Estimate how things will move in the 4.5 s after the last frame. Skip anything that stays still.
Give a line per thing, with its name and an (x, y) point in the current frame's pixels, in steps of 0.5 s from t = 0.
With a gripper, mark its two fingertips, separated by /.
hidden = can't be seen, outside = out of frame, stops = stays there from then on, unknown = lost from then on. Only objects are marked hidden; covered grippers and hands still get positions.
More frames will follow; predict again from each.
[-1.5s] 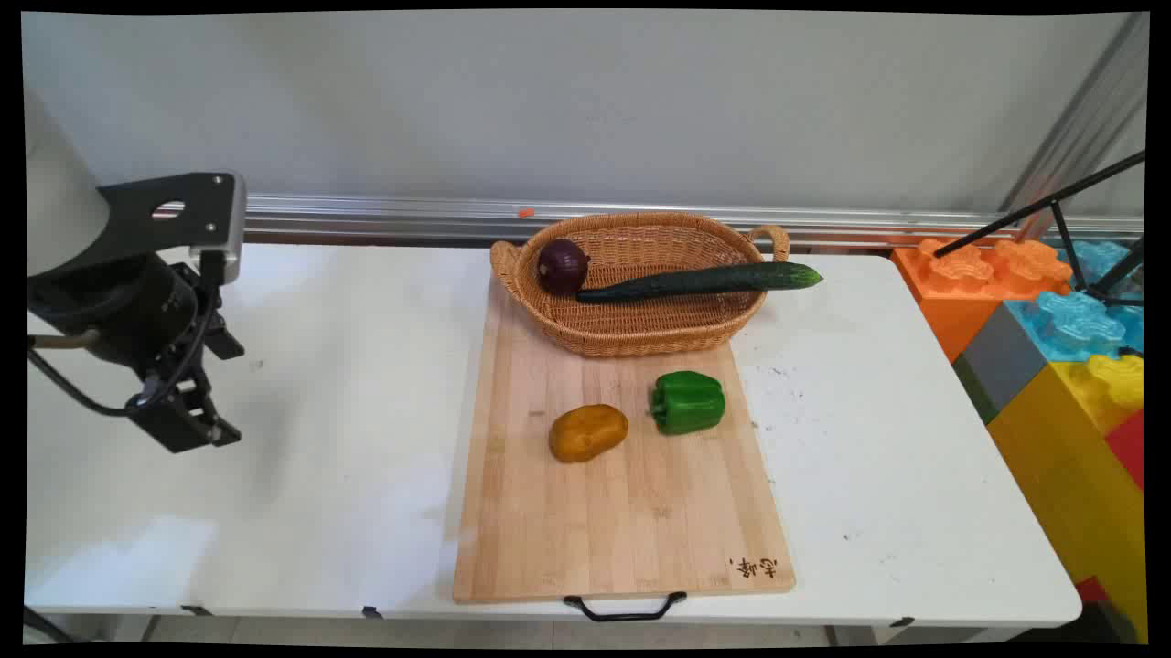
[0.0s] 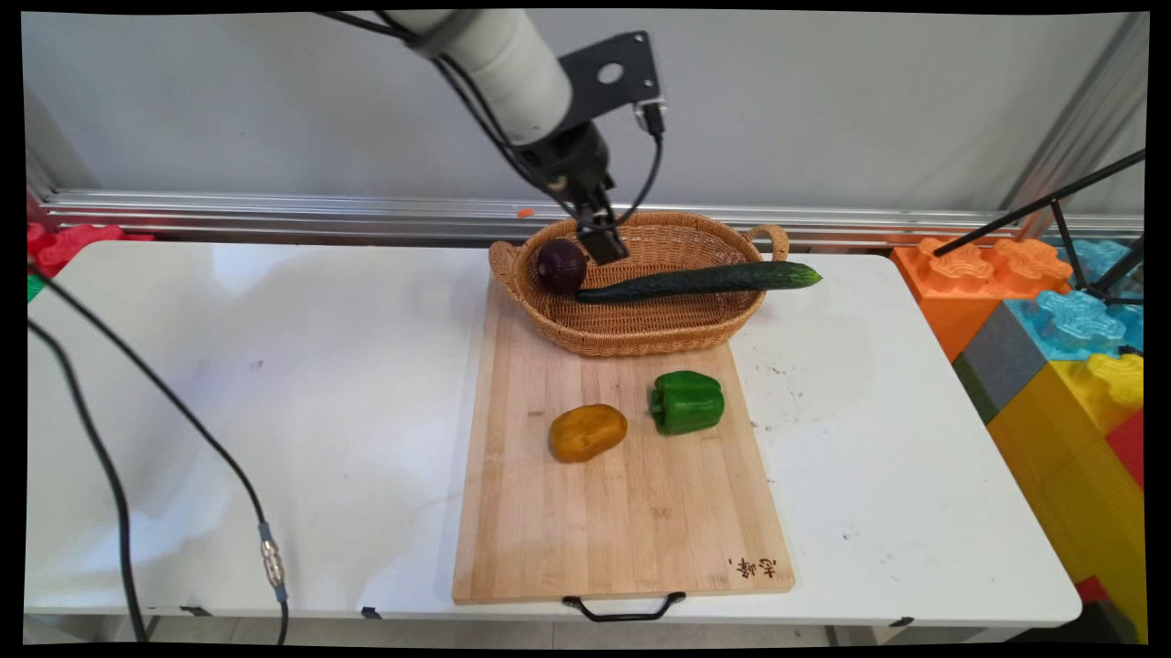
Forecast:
long green cucumber: (701, 280) (701, 280) (702, 280) (710, 275) (728, 250) (746, 226) (760, 307) (684, 427) (649, 470) (628, 493)
purple onion: (562, 267) (562, 267) (562, 267) (563, 266) (567, 264) (572, 262) (588, 268) hidden hidden (597, 269)
black robot gripper: (600, 236)/(613, 260) (642, 258)/(651, 287) (669, 273)/(677, 303) (698, 266)/(702, 288) (713, 243)/(717, 265) (727, 220)/(732, 242) (746, 299)/(750, 324) (673, 423)/(672, 451) (641, 462)/(640, 498) (624, 481)/(624, 523)

